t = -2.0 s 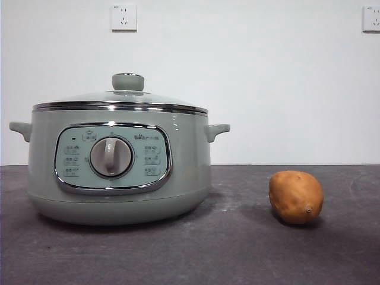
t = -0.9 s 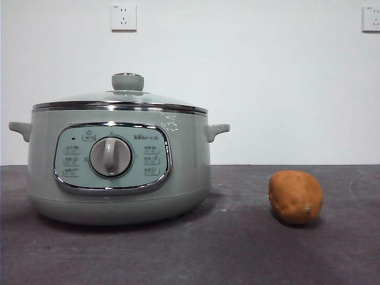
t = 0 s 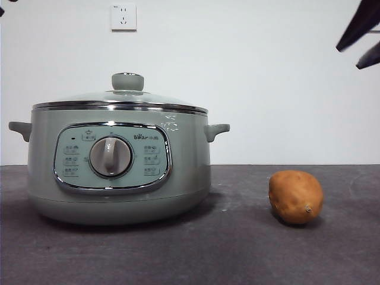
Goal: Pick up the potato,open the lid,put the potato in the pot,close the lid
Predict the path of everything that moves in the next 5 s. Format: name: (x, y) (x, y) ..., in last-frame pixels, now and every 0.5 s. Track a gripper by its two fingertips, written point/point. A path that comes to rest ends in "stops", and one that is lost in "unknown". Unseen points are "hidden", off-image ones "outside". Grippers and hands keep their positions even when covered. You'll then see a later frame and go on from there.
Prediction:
orange-brown potato: (296, 197) (296, 197) (297, 192) (301, 179) (337, 126) (339, 126) (335, 124) (298, 96) (198, 69) (138, 100) hidden
glass pot lid with knob: (121, 97) (121, 97) (121, 97) (121, 97) (121, 97) (121, 97) (117, 89) (102, 59) hidden hidden hidden
left gripper: (4, 12)/(16, 1) outside outside outside (71, 52)/(102, 27) (114, 86)/(148, 77) (112, 80)/(143, 77) (97, 43)/(129, 39) outside outside outside
right gripper: (338, 50)/(358, 68) (287, 90)/(341, 112) (271, 168)/(326, 171) (277, 176)/(326, 173) (310, 123)/(368, 120) (312, 124)/(370, 121) (308, 121)/(366, 118) (275, 92)/(324, 92) (179, 65)/(219, 68) (117, 118)/(153, 120) (133, 108)/(168, 112)

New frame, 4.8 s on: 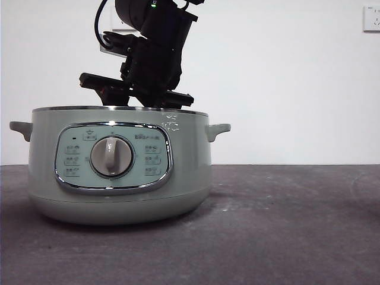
glass pot lid with knob: hidden hidden hidden (110, 78) (120, 95) stops
left gripper: outside outside outside (106, 60)/(138, 59) (115, 84)/(147, 82) (116, 89)/(152, 86) (111, 52)/(147, 39) outside outside outside outside
right gripper: (114, 144)/(149, 147) (156, 64)/(191, 70) (190, 0)/(225, 8) outside outside outside outside outside (312, 29)/(316, 35) stops

